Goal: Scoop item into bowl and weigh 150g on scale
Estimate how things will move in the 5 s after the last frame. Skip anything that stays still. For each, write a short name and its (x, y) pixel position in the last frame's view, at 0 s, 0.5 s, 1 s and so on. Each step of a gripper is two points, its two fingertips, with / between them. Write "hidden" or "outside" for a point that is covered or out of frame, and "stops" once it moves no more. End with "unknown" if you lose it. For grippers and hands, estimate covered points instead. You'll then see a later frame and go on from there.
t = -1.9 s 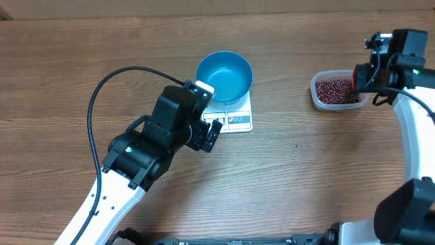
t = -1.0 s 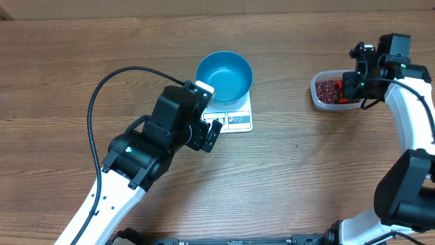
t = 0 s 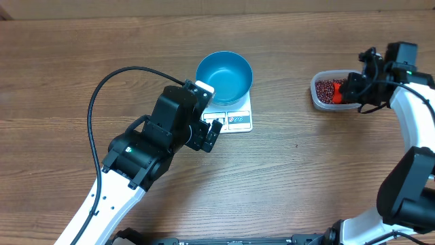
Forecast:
red measuring scoop: (339, 93) (338, 94) (338, 92) (338, 92) (338, 92) (340, 93) (342, 92) (341, 89) (341, 85) (331, 81) (315, 79)
robot's right gripper: (341, 90)/(341, 90) (340, 91)/(340, 91) (345, 91)/(345, 91) (347, 96)/(347, 96) (346, 96)/(346, 96) (357, 101)/(357, 101) (358, 97)/(358, 97) (358, 95)/(358, 95) (358, 92)/(358, 92) (359, 88)/(359, 88) (352, 86)/(352, 86)

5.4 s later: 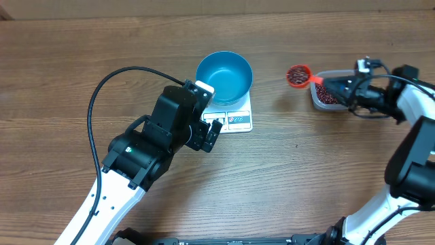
red measuring scoop: (302, 77) (278, 73) (253, 68) (237, 63) (235, 60) (236, 59) (236, 58) (235, 56) (234, 41) (256, 25) (303, 31)
robot's right gripper: (320, 83)/(320, 83) (295, 77)/(295, 77) (270, 70)/(270, 70) (255, 65)/(255, 65) (255, 63)/(255, 63) (255, 63)/(255, 63) (255, 63)/(255, 63) (255, 62)/(255, 62) (255, 48)/(255, 48) (274, 25)/(274, 25) (319, 40)/(320, 40)

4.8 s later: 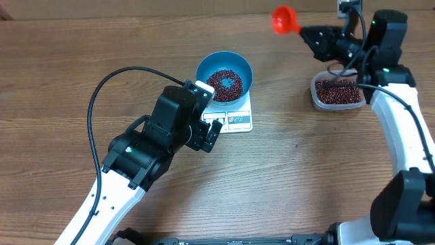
red measuring scoop: (287, 21) (328, 45) (353, 67) hidden hidden hidden (334, 91) stops
robot's right gripper: (304, 33)/(304, 33) (345, 56)/(345, 56) (354, 76)/(354, 76) (351, 82)/(351, 82) (343, 91)/(343, 91) (332, 96)/(332, 96) (332, 96)/(332, 96) (342, 98)/(342, 98) (337, 101)/(337, 101) (342, 101)/(342, 101) (337, 101)/(337, 101)

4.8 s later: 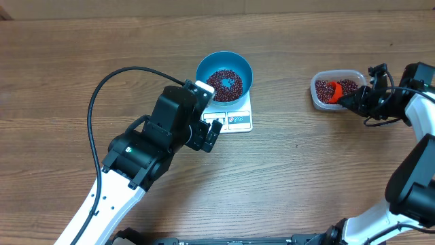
red measuring scoop: (335, 93) (334, 92) (335, 90) (337, 87) (340, 84) (341, 73) (312, 70) (283, 68) (261, 62) (247, 57) (243, 54)
robot's right gripper: (339, 101)/(339, 101) (338, 100)/(338, 100) (344, 100)/(344, 100) (351, 98)/(351, 98) (352, 96)/(352, 96) (354, 88)/(354, 88) (330, 84)/(330, 84) (298, 82)/(298, 82) (276, 73)/(276, 73) (258, 67)/(258, 67) (258, 63)/(258, 63)

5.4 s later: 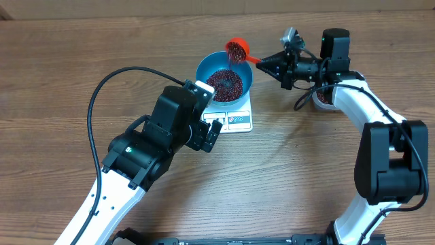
red measuring scoop: (241, 52) (238, 53) (230, 54) (267, 40) (304, 27) (339, 27) hidden hidden hidden hidden hidden
robot's right gripper: (258, 64)/(258, 64) (258, 65)/(258, 65) (249, 64)/(249, 64) (250, 53)/(250, 53) (289, 23)/(289, 23) (345, 49)/(345, 49) (356, 73)/(356, 73) (357, 92)/(357, 92) (355, 99)/(355, 99) (348, 102)/(348, 102) (333, 105)/(333, 105)

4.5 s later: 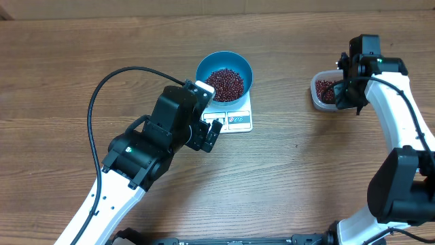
red measuring scoop: hidden hidden (326, 91) (327, 91) (327, 92) (328, 92) (336, 89) (344, 88) (344, 89) (336, 83) (316, 74)
robot's right gripper: (348, 102)/(348, 102) (333, 105)/(333, 105) (321, 102)/(321, 102) (324, 99)/(324, 99) (333, 98)/(333, 98) (327, 101)/(327, 101) (338, 100)/(338, 100) (356, 100)/(356, 100) (354, 101)/(354, 101) (354, 98)/(354, 98) (332, 87)/(332, 87)

